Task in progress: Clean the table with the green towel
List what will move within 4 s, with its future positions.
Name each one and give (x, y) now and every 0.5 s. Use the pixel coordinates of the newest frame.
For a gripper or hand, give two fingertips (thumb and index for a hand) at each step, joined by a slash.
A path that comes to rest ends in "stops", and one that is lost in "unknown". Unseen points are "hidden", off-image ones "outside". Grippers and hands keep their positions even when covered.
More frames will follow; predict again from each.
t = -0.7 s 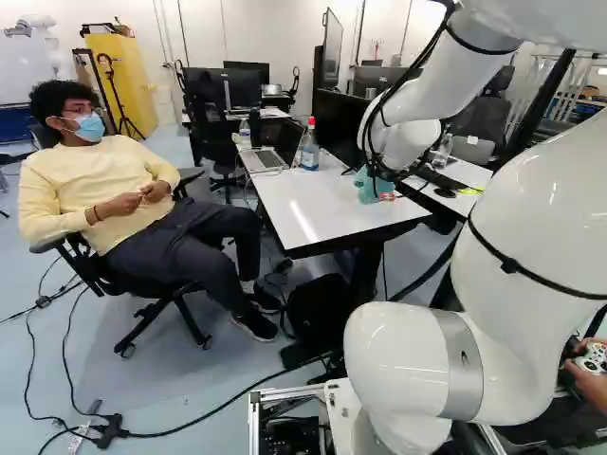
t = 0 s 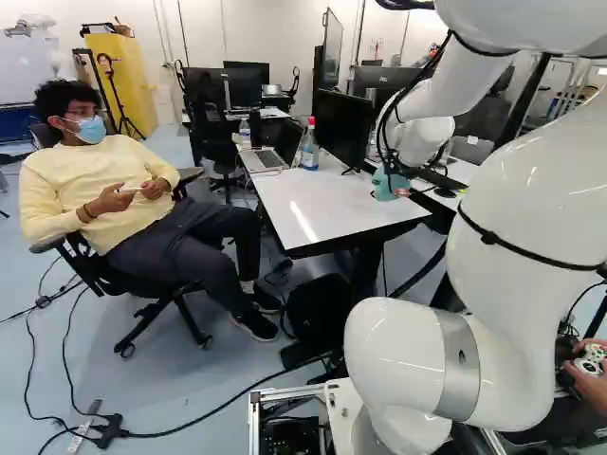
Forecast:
green towel: (390, 184) (389, 190) (387, 196) (386, 202) (386, 202) (386, 202) (386, 202) hidden hidden
operator's hand: (575, 350)/(564, 363) (580, 350)/(564, 360) (585, 350)/(563, 357) (591, 350)/(562, 354) (583, 355)/(561, 359) (579, 357)/(559, 363) (579, 355)/(560, 364) (580, 361)/(570, 370) outside
robot's right gripper: (388, 180)/(395, 181) (391, 178)/(398, 180) (381, 174)/(410, 181) (378, 172)/(415, 182) (375, 173)/(412, 182) (365, 176)/(403, 184) (350, 182)/(389, 188) (332, 192)/(371, 194) (320, 201)/(361, 201)

